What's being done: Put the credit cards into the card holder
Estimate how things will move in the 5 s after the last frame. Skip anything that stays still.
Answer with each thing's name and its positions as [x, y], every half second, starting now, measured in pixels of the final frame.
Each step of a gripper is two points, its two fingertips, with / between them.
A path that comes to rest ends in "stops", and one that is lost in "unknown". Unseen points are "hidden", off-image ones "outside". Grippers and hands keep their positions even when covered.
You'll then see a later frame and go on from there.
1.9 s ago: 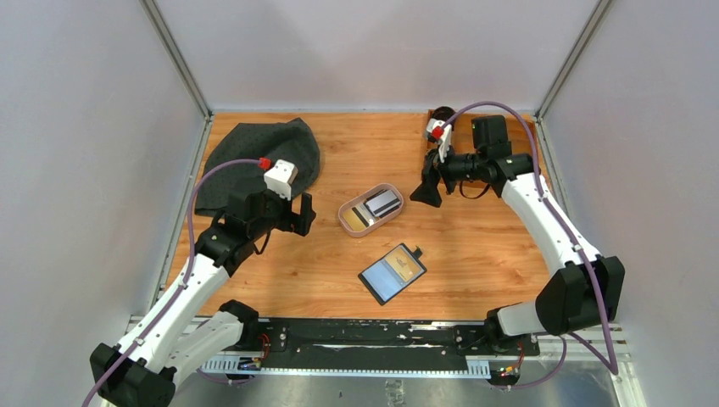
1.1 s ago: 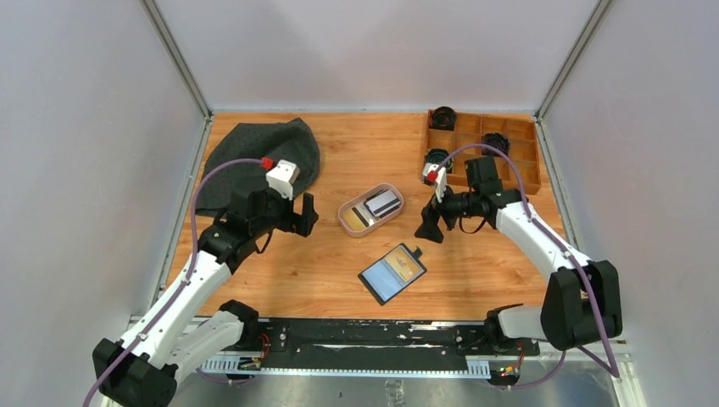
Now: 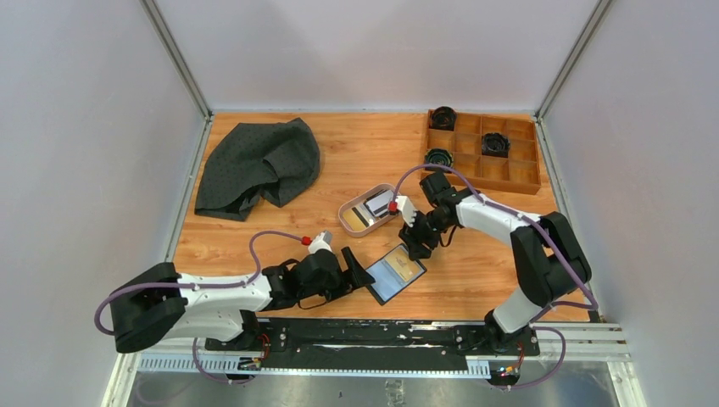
black folding card holder: [392, 273] [392, 273] [392, 273] [394, 272] [399, 270] [401, 268] stops
robot's left gripper: [352, 289]/[373, 278] [364, 290]/[382, 276] [370, 287]/[385, 273] [379, 278]/[388, 270] [389, 270]/[400, 264] stops

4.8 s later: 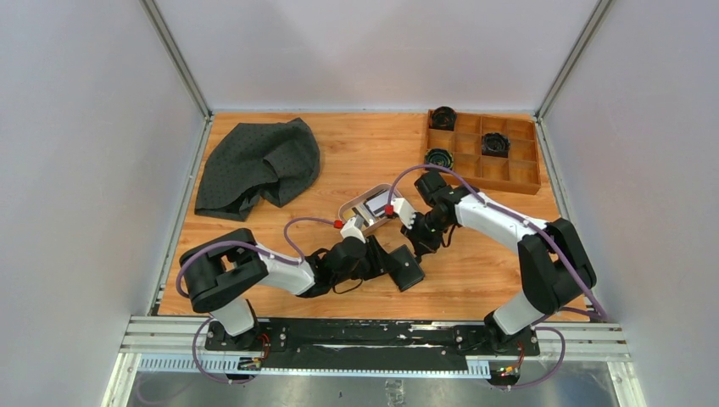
robot's left gripper: [389, 265]/[398, 262] [390, 265]/[400, 262] [384, 257]/[396, 256] [386, 249]/[390, 249] [393, 251]/[395, 250] [392, 249]/[395, 249] [392, 254]/[394, 254] [392, 254]/[393, 254] [393, 254]/[394, 254] [387, 252]/[392, 252] [340, 204]/[366, 216]
robot's right gripper: [417, 254]/[417, 254] [408, 237]/[408, 237] [403, 243]/[403, 243] [402, 243]/[402, 243] [402, 247]/[402, 247] [404, 257]/[404, 257] [402, 258]/[402, 258] [402, 259]/[402, 259] [402, 261]/[402, 261] [407, 265]/[405, 244] [451, 207]/[472, 179]

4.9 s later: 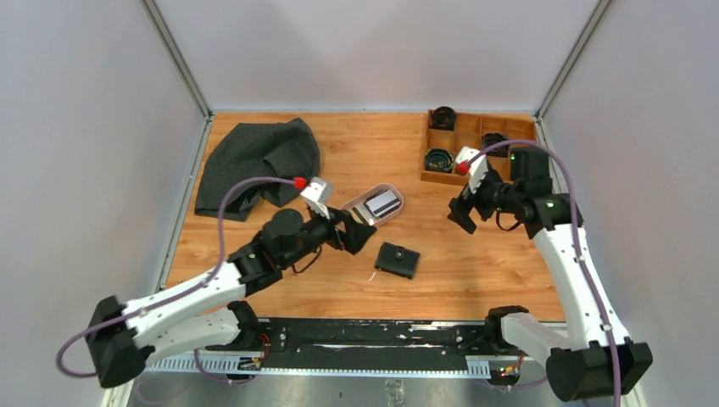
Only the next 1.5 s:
robot's left gripper: [349, 213]/[375, 225] [288, 165]/[320, 180] [276, 173]/[307, 191] [276, 181]/[304, 200]
robot's right gripper: [447, 217]/[464, 188] [461, 179]/[490, 153] [472, 172]/[506, 147] [473, 168]/[508, 145]

